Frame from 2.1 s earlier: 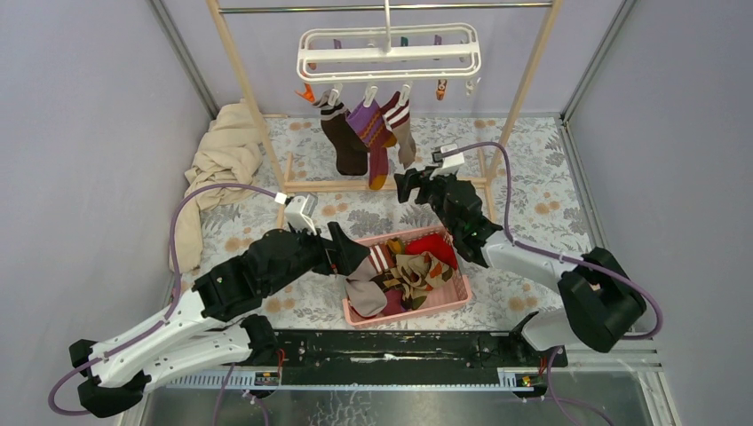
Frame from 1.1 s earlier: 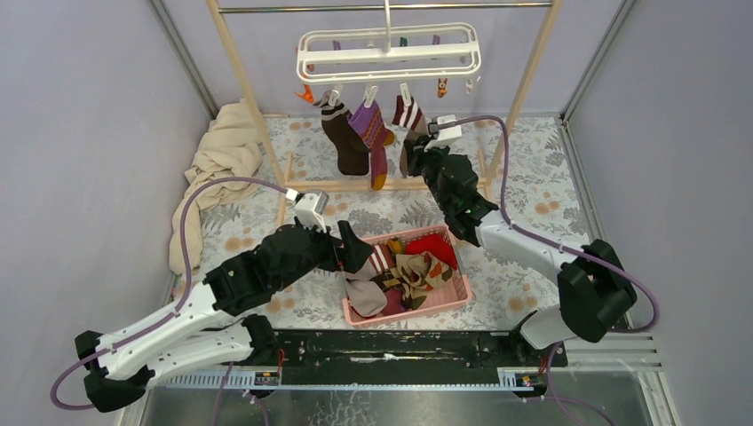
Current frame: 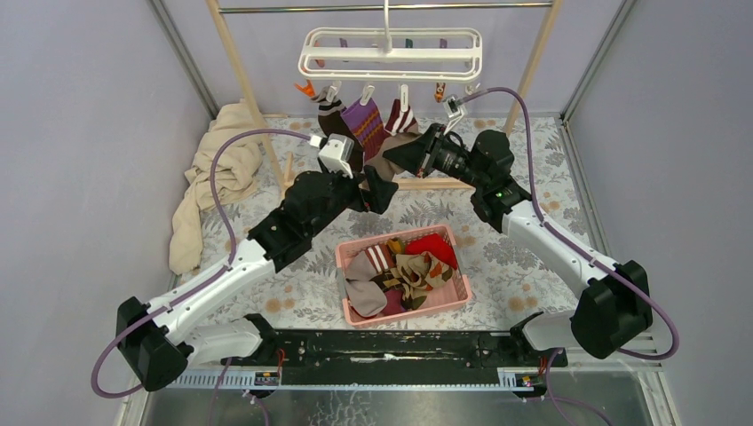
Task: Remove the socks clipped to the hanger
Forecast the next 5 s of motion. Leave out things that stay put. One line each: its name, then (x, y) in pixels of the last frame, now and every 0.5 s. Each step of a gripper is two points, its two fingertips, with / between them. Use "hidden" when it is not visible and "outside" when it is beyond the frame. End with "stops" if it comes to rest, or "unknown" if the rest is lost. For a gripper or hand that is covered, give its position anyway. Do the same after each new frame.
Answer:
tan sock with striped cuff: (395, 140) (388, 141) (381, 141) (372, 141) (372, 138) (402, 125) (385, 135) (391, 133) (398, 132) (404, 131) (408, 129)
robot's left gripper: (366, 177)/(398, 185) (380, 175)/(391, 179) (362, 155)/(369, 157) (336, 139)/(343, 139) (345, 154)/(352, 154) (349, 171)/(356, 171) (346, 169)/(358, 169) (344, 168)/(358, 169) stops
robot's right gripper: (384, 152)/(385, 152) (381, 152)/(382, 152) (381, 155)/(386, 153) (396, 139)/(404, 135) (401, 127)/(412, 125) (401, 140)/(412, 137) (410, 160)/(425, 159) (402, 173)/(422, 169) (396, 163)/(420, 158) (396, 146)/(416, 143) (402, 142)/(402, 142)

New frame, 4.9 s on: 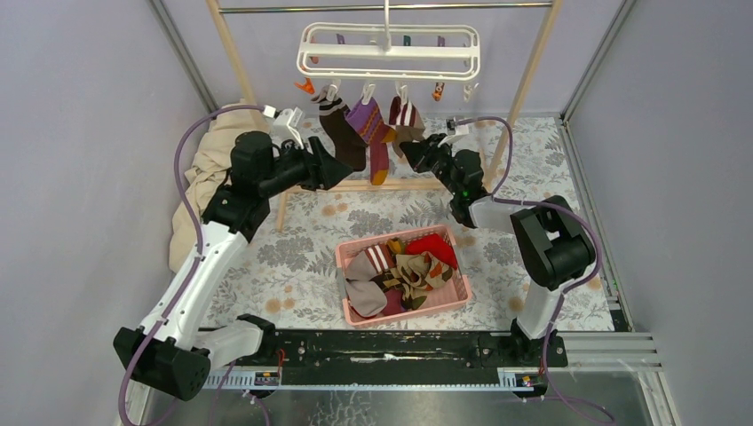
tan sock with striped cuff: (407, 128) (412, 136) (414, 148) (419, 155) (420, 162) (420, 166) stops
robot's left gripper: (339, 168)/(354, 169) (340, 149)/(360, 155) (360, 134)/(380, 144) (392, 125)/(412, 133) (395, 103)/(419, 107) (394, 90)/(421, 93) (391, 90)/(415, 91) (386, 87)/(410, 88) (386, 84)/(407, 85) (394, 85)/(415, 86) (403, 84)/(420, 85)
robot's right gripper: (402, 143)/(403, 143) (410, 142)/(410, 142) (409, 165)/(409, 165) (413, 176)/(413, 176) (415, 180)/(415, 180) (416, 185)/(416, 185) (415, 188)/(415, 188) stops

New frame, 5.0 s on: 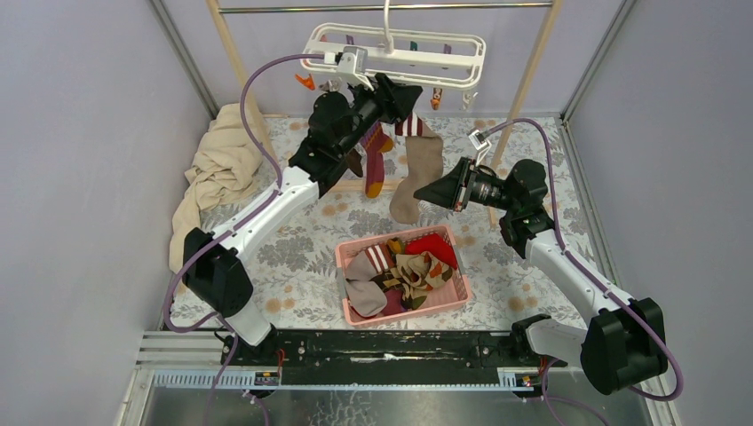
tan sock with striped cuff: (418, 168) (418, 171) (423, 185) (421, 240) (412, 258) stops
robot's left gripper: (403, 84)/(419, 85) (408, 82)/(414, 82) (408, 83)/(414, 83) (399, 88)/(418, 91) (387, 112)/(416, 119) (369, 139)/(396, 151) (342, 179)/(369, 191) (330, 190)/(356, 200) (323, 204)/(351, 208) (318, 223)/(346, 225) (314, 234)/(341, 235)
robot's right gripper: (415, 193)/(415, 193) (415, 196)/(415, 196) (420, 212)/(420, 212) (422, 230)/(422, 230) (401, 251)/(401, 251) (413, 269)/(414, 269) (412, 251)/(426, 245) (413, 270)/(428, 265) (415, 264)/(432, 257) (416, 259)/(436, 250) (413, 255)/(436, 245)

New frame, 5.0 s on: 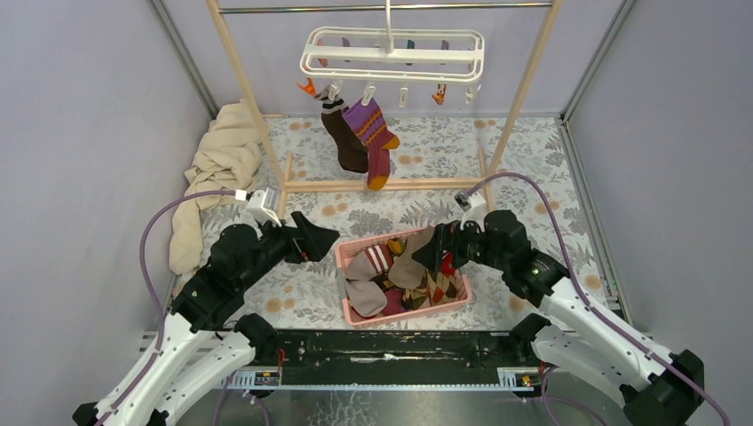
purple striped sock: (372, 139) (371, 139) (372, 139) (372, 139) (373, 139) (374, 138) (376, 137) (381, 135) (382, 142) (391, 143) (400, 141)
robot's left gripper: (314, 234)/(341, 235) (310, 240)/(337, 241) (313, 241)/(339, 241) (316, 239)/(342, 240) (319, 238)/(345, 239) (320, 239)/(346, 239) (320, 239)/(347, 239) (322, 240)/(349, 240) (327, 221)/(354, 222) (339, 153)/(369, 156) (354, 121)/(387, 125)
robot's right gripper: (413, 255)/(436, 245) (398, 224)/(421, 218) (386, 196)/(411, 192) (373, 184)/(397, 181) (363, 175)/(389, 174) (366, 174)/(393, 174) (372, 169)/(396, 170) (393, 169)/(393, 169) (408, 173)/(408, 173) (428, 184)/(428, 184) (443, 159)/(443, 159)

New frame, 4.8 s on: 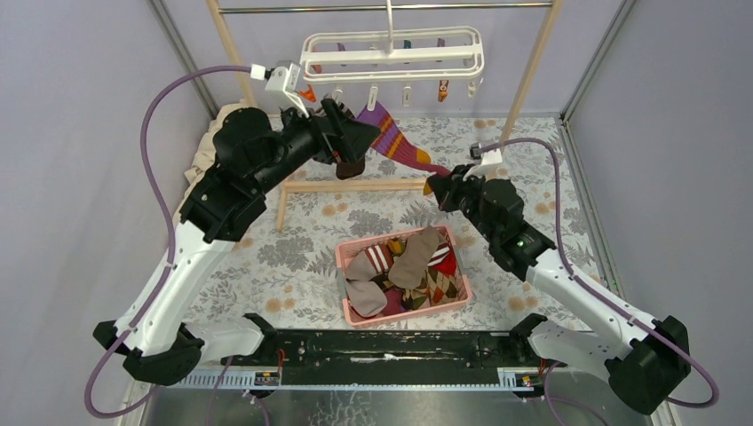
purple striped sock: (397, 144) (404, 139) (411, 134) (413, 132) (413, 132) (413, 132) (413, 132) (410, 130) (409, 129) (407, 129) (412, 154)
robot's left gripper: (349, 126)/(381, 130) (356, 120)/(391, 123) (358, 114)/(395, 119) (355, 103)/(393, 108) (360, 97)/(389, 101) (364, 99)/(391, 103) (364, 105)/(391, 110) (354, 88)/(381, 92) (359, 84)/(383, 88) (367, 84)/(379, 86) (371, 84)/(379, 86)
robot's right gripper: (432, 178)/(432, 178) (440, 155)/(440, 155) (447, 143)/(447, 143) (448, 139)/(448, 139) (448, 138)/(448, 138) (449, 136)/(449, 136) (450, 136)/(450, 136) (450, 136)/(450, 136) (449, 136)/(449, 136) (449, 138)/(449, 138) (448, 143)/(448, 143)

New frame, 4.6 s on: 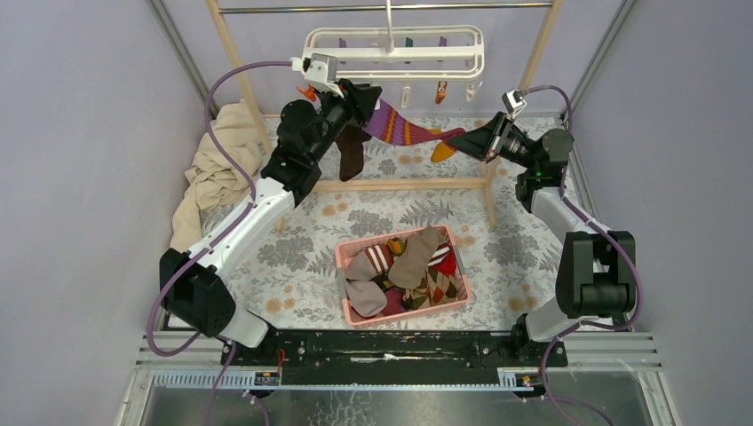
purple striped sock: (407, 129) (413, 162) (420, 194) (406, 217) (392, 258) (383, 276) stops
robot's left gripper: (370, 84)/(378, 86) (369, 84)/(382, 87) (359, 99)/(389, 106) (339, 126)/(369, 137) (322, 173)/(349, 181) (320, 193)/(346, 199) (318, 196)/(345, 201) (316, 198)/(343, 202) (310, 200)/(338, 202) (297, 205)/(327, 205) (305, 207)/(335, 205)
robot's right gripper: (449, 139)/(449, 139) (448, 147)/(448, 147) (434, 170)/(434, 170) (415, 201)/(415, 201) (386, 252)/(386, 252) (382, 286)/(384, 285) (373, 285)/(387, 275) (378, 284)/(397, 270) (385, 295)/(405, 282) (373, 244)/(399, 230) (383, 191)/(403, 186)

